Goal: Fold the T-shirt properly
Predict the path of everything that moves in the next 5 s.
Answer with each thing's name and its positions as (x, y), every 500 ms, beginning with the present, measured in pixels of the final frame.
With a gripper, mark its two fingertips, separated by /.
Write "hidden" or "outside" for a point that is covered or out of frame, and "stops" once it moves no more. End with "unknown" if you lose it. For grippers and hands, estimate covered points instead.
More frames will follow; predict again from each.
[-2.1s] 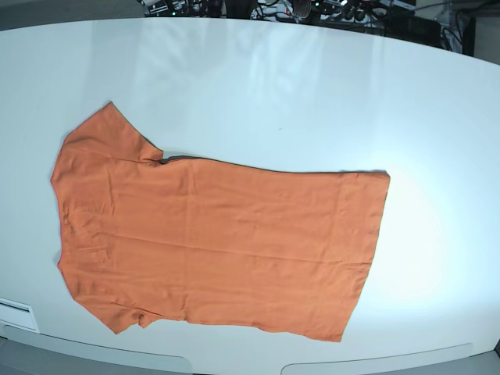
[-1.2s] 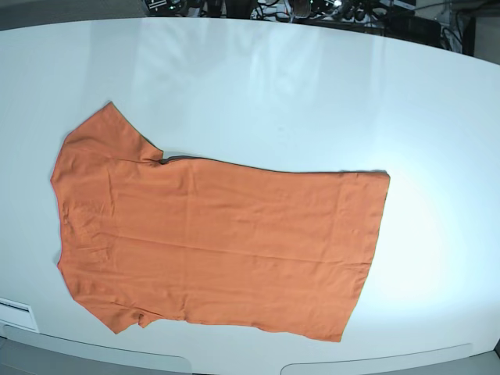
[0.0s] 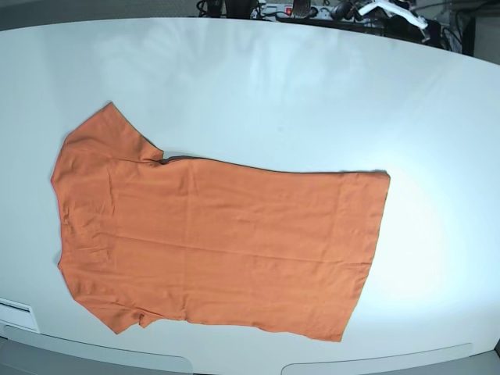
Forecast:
orange T-shirt: (211, 236) (211, 236) (211, 236) (211, 236) (210, 237) (210, 237) (210, 237) (209, 229) (203, 193) (202, 165) (203, 158)
robot's left gripper: (363, 19)/(363, 18) (387, 101)/(387, 100) (408, 160)/(400, 129) (365, 180)/(364, 150) (355, 164)/(355, 162) (355, 165)/(355, 163) (355, 165)/(355, 163) (359, 159)/(359, 158) (359, 126)/(359, 124) (367, 63)/(368, 62) (357, 133)/(358, 131)
robot's right gripper: outside (132, 66)/(131, 67) (154, 85)/(152, 86) (154, 85)/(152, 86) (146, 89)/(145, 90) (143, 92)/(120, 109) (132, 109)/(113, 123) (104, 117)/(103, 118) (74, 79)/(72, 80) (77, 33)/(75, 35) (65, 84)/(63, 86)

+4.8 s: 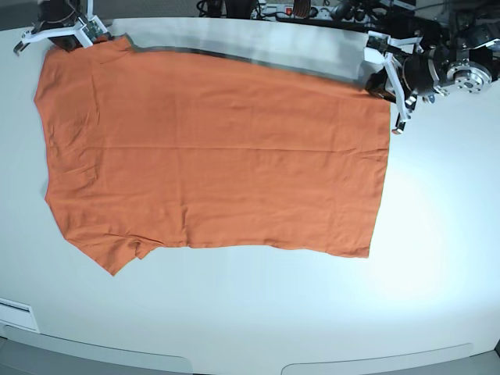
orange T-shirt: (203, 152) (204, 169) (205, 171) (206, 174) (206, 176) (206, 176) (205, 172) (202, 153) (198, 133) (190, 118) (188, 114)
robot's left gripper: (366, 94)/(366, 93) (348, 149)/(348, 148) (345, 168)/(344, 167) (343, 165)/(342, 164) (360, 202)/(355, 195) (341, 170)/(341, 170) (315, 150)/(314, 150) (320, 113)/(320, 113) (320, 97)/(320, 97) (316, 96)/(316, 95) (316, 119)/(316, 118)
robot's right gripper: (70, 50)/(68, 52) (84, 119)/(83, 121) (82, 142)/(81, 144) (82, 149)/(81, 150) (89, 161)/(74, 171) (84, 141)/(83, 142) (87, 121)/(86, 121) (87, 87)/(86, 88) (82, 64)/(81, 65) (80, 44)/(79, 44) (64, 64)/(54, 68)

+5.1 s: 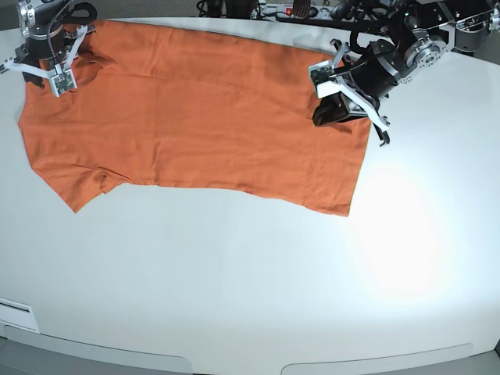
orange T-shirt: (188, 113) (188, 113) (188, 113) (188, 113) (188, 113) (188, 113) (188, 113) (188, 113) (188, 113) (189, 113) (195, 132)
robot's left gripper: (316, 129)/(316, 128) (408, 242)/(407, 242) (405, 221)/(387, 218) (365, 213)/(347, 208) (357, 216)/(341, 214) (341, 207)/(332, 206) (339, 203)/(338, 203) (338, 202)/(338, 202) (339, 201)/(338, 201) (339, 201)/(338, 201) (345, 236)/(344, 236)
robot's right gripper: (59, 77)/(44, 83) (52, 96)/(36, 102) (53, 97)/(37, 103) (54, 98)/(38, 104) (54, 98)/(38, 104) (55, 103)/(39, 109) (69, 137)/(47, 144) (86, 197)/(64, 201) (78, 210)/(63, 206) (84, 191)/(82, 190) (78, 233)/(77, 232)

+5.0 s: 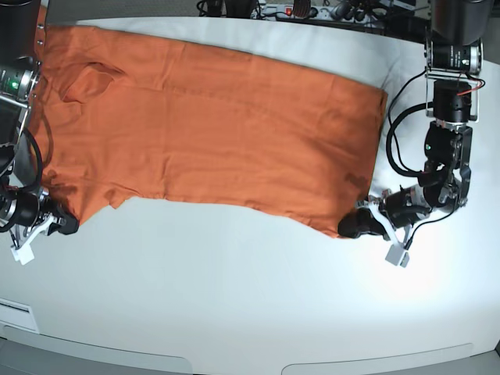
orange T-shirt: (195, 132) (198, 156) (198, 152) (199, 140) (200, 135) (201, 129) (202, 125) (202, 126) (203, 126) (209, 133) (211, 135)
robot's left gripper: (345, 236)/(344, 236) (340, 248)/(339, 248) (341, 219)/(341, 219) (354, 210)/(353, 210) (350, 211)/(350, 211) (356, 173)/(356, 173) (366, 156)/(366, 155) (370, 165)/(363, 149) (367, 157)/(367, 156) (386, 167)/(371, 146) (439, 175)/(420, 167)
robot's right gripper: (78, 233)/(77, 232) (84, 253)/(83, 253) (82, 198)/(81, 199) (75, 190)/(73, 190) (69, 187)/(68, 188) (67, 160)/(66, 160) (66, 159)/(64, 159) (63, 167)/(55, 172) (93, 151)/(92, 152) (100, 148)/(99, 148) (101, 148)/(100, 148)

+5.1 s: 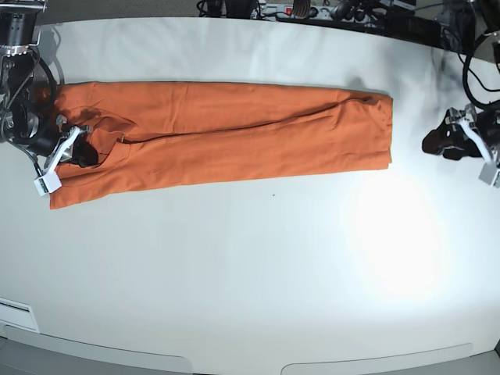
orange T-shirt: (211, 135) (211, 135) (211, 135) (211, 135) (212, 136) (186, 136) (167, 138) (162, 138) (161, 138) stops
robot's left gripper: (446, 161)/(426, 156) (419, 133)/(401, 133) (378, 136)/(360, 135) (350, 132)/(348, 132) (345, 139)/(345, 139) (288, 140)/(288, 139) (237, 144)/(237, 143) (223, 159)/(215, 145) (215, 150)/(199, 138) (203, 157)/(186, 144) (214, 145)/(214, 145)

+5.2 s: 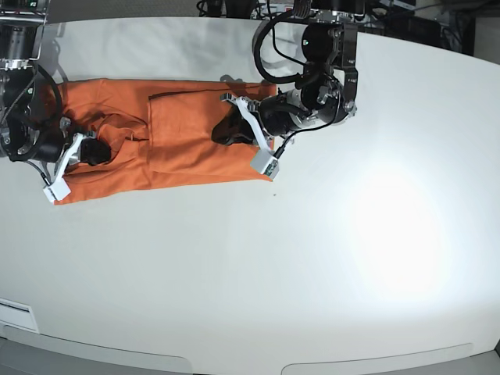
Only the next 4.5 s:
orange T-shirt: (158, 137) (163, 140) (166, 141) (166, 141) (166, 141) (166, 141) (159, 140) (136, 137) (139, 142) (167, 143)
robot's left gripper: (218, 144)/(218, 144) (244, 146)/(244, 145) (245, 146)/(244, 146) (244, 146)/(244, 146) (244, 146)/(244, 146) (244, 146)/(244, 146) (213, 139)/(211, 136) (224, 137)/(218, 130) (254, 140)/(248, 133) (263, 144)/(257, 138)
robot's right gripper: (112, 153)/(109, 154) (53, 176)/(41, 179) (66, 139)/(57, 136) (88, 140)/(81, 137) (102, 145)/(94, 143) (99, 146)/(99, 145) (97, 144)/(96, 144) (59, 160)/(57, 160) (66, 187)/(64, 188) (145, 171)/(143, 173)

